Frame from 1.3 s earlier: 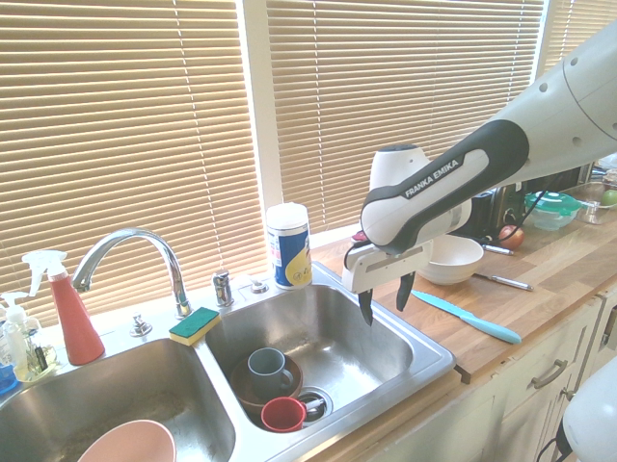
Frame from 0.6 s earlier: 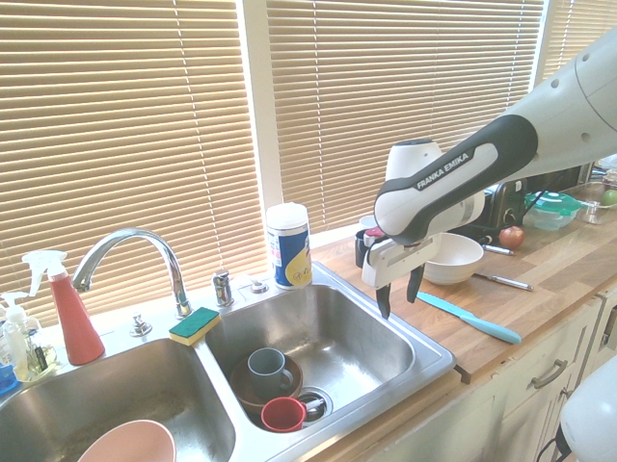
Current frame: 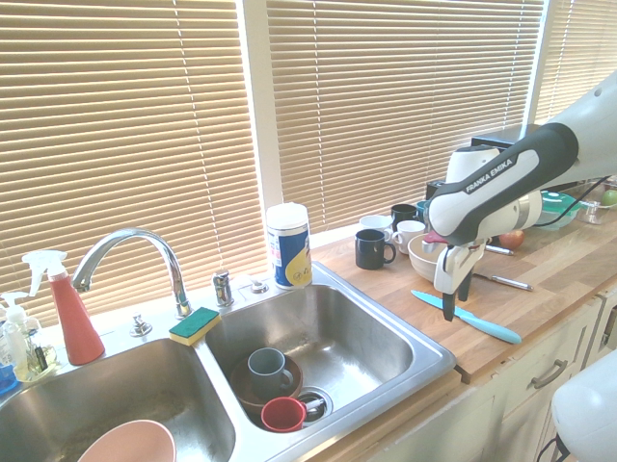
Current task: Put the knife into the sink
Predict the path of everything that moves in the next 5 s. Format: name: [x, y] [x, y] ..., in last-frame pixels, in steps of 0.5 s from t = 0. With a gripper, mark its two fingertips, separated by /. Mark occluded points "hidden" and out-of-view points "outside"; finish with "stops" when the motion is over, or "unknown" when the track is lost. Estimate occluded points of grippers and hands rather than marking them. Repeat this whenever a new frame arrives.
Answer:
light blue knife: [468, 317] [468, 317] [468, 317] [467, 317] [464, 318] [459, 318] [436, 299] [413, 279] [369, 299] [330, 338] [326, 372]
robot gripper: [449, 321]/[462, 301] [454, 326]/[468, 308] [459, 331]/[475, 316] [463, 334]/[479, 322] [464, 332]/[476, 324] [464, 329]/[471, 324] [439, 307]/[447, 302] [415, 286]/[423, 281] [370, 306]/[378, 300] [330, 346]/[338, 340] [324, 383]/[333, 376]

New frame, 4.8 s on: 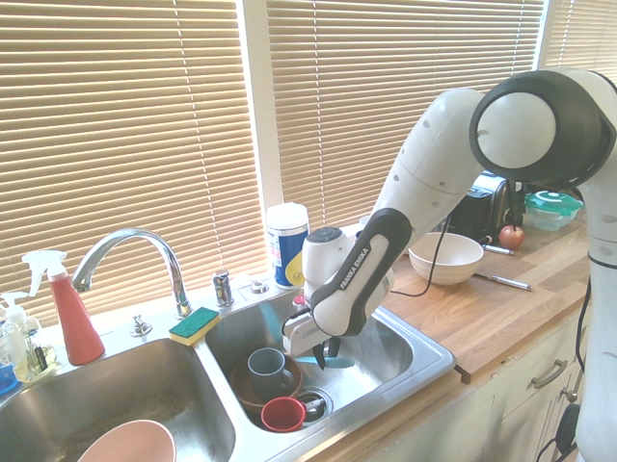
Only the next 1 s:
light blue knife: [325, 362] [327, 385] [329, 387]
robot gripper: [323, 370]/[332, 362] [325, 402]/[336, 394] [326, 413]/[337, 406]

